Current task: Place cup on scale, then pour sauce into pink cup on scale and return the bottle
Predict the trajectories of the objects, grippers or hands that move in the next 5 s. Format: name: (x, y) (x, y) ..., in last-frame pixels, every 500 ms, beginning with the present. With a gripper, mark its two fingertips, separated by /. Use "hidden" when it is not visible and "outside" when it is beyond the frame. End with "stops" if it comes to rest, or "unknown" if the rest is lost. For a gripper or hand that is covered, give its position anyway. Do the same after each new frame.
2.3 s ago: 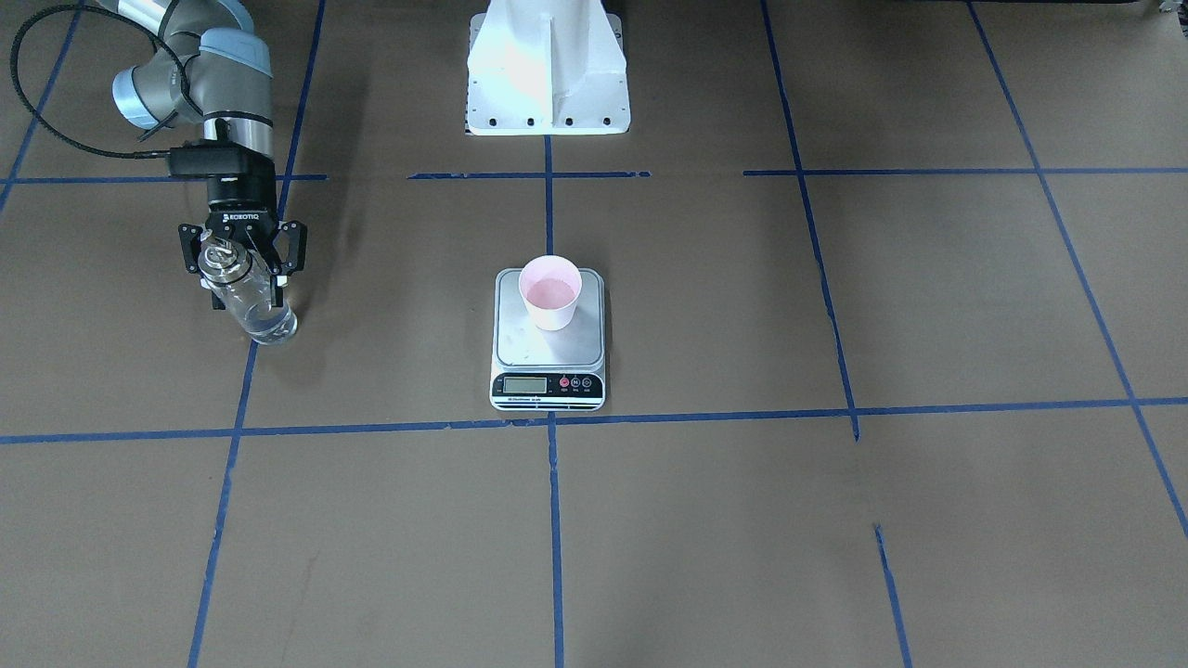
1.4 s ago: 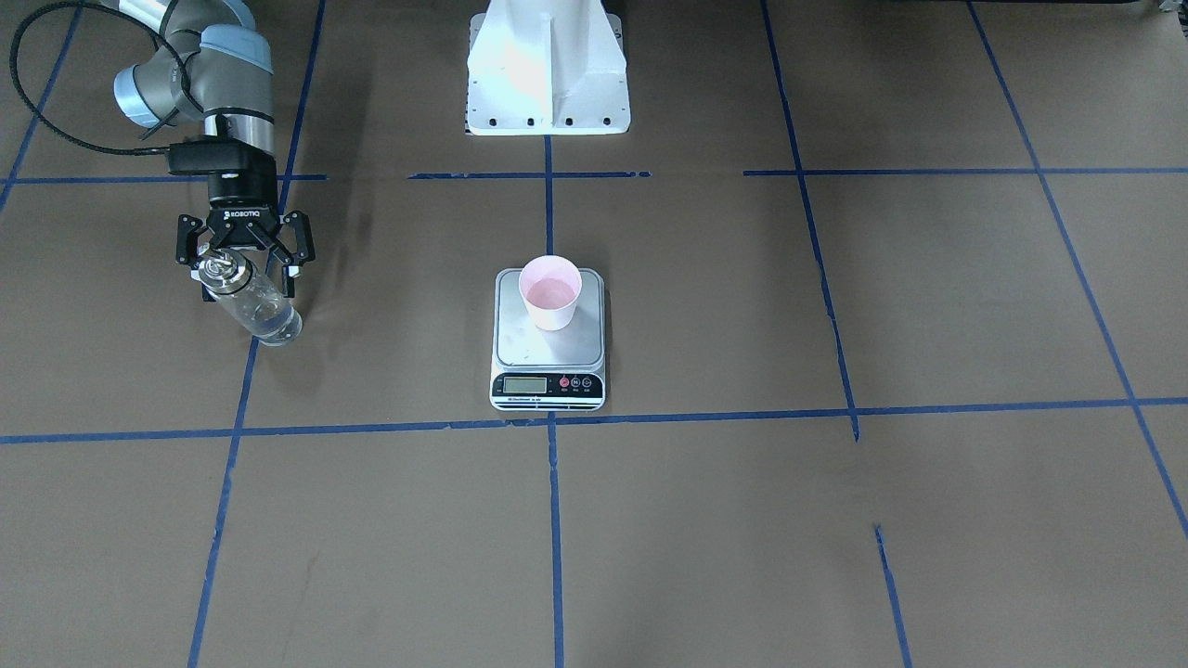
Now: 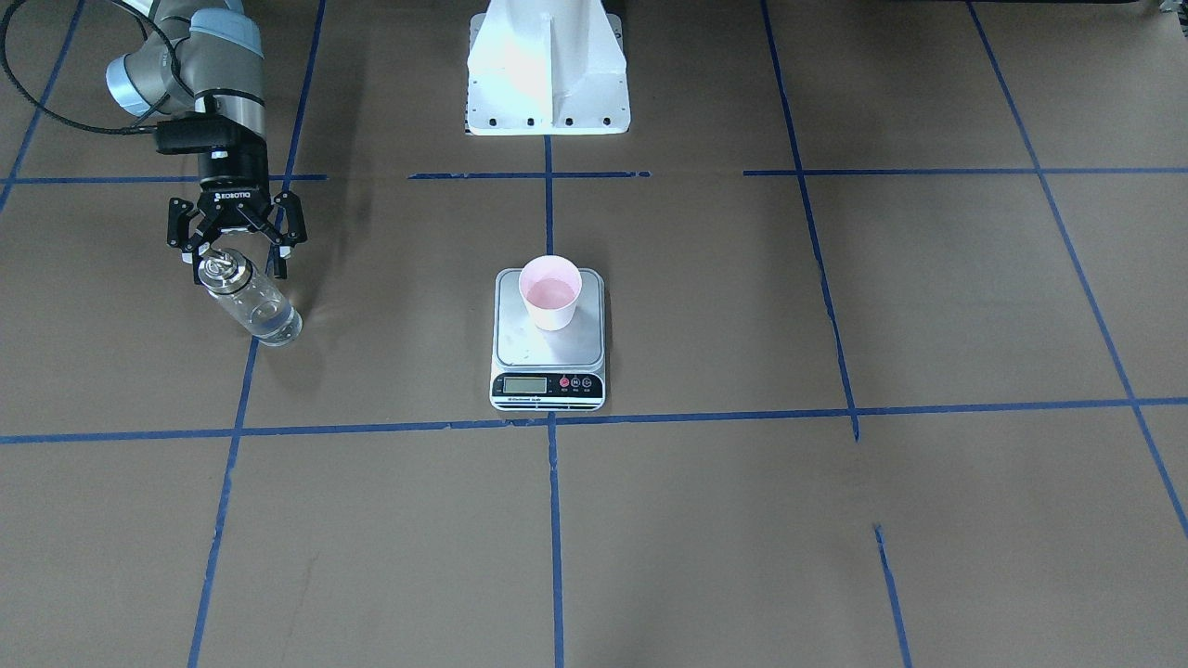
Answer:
black two-finger gripper: (197, 282)/(282, 276) (198, 267)/(282, 261) (173, 255)/(253, 247) (139, 251)/(215, 241) (88, 267)/(160, 256) (37, 283)/(104, 270) (0, 295)/(63, 280) outside outside outside outside

